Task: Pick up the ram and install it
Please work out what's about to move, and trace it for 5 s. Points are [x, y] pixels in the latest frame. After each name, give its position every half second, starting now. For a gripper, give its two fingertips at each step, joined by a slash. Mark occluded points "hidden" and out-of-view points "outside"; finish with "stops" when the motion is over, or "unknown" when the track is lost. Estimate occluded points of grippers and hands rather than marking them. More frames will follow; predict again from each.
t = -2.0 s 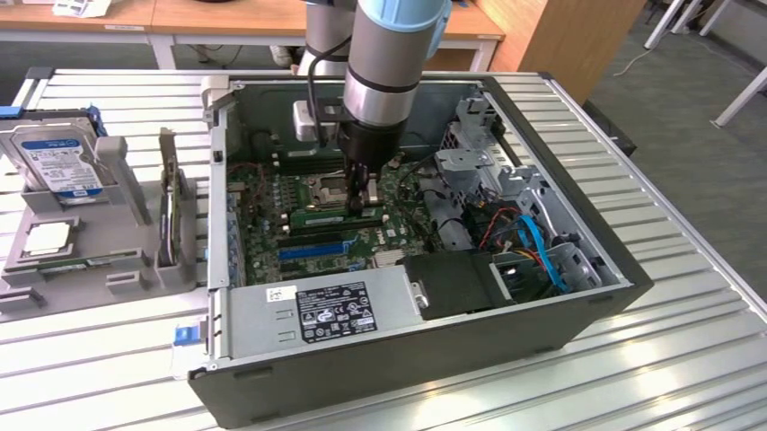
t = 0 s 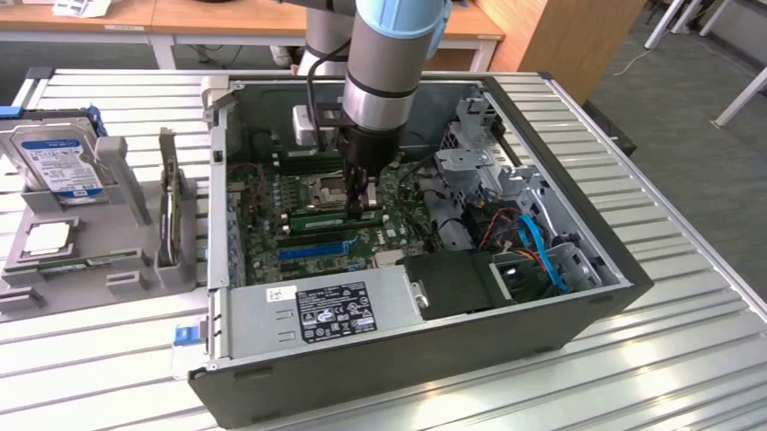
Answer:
black gripper: [352, 220]/[351, 215] [353, 222]/[351, 214] [353, 223]/[351, 213] [354, 224]/[351, 212] [354, 224]/[351, 212] [355, 225]/[351, 211] [356, 225]/[351, 209] [356, 224]/[351, 208] [357, 221]/[351, 205] [358, 217]/[352, 202] [359, 212]/[353, 197]

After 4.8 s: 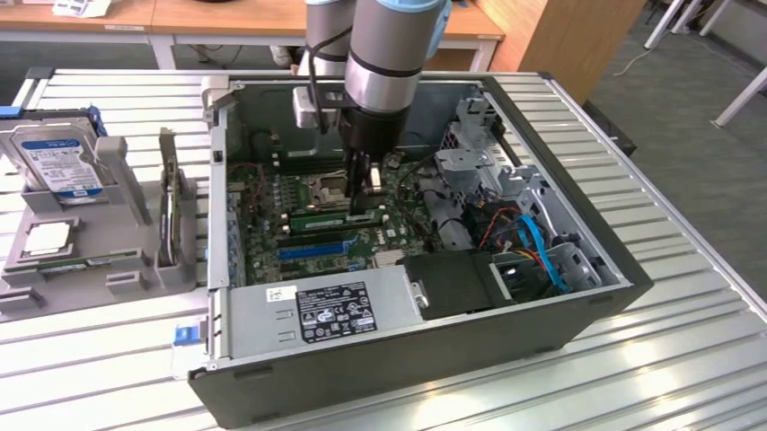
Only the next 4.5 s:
black gripper: [358, 214]/[352, 199] [359, 210]/[353, 194] [360, 205]/[354, 189] [361, 200]/[355, 184] [361, 195]/[355, 180] [362, 191]/[356, 175] [363, 186]/[357, 171] [363, 182]/[357, 166] [364, 178]/[358, 162] [365, 174]/[359, 158]

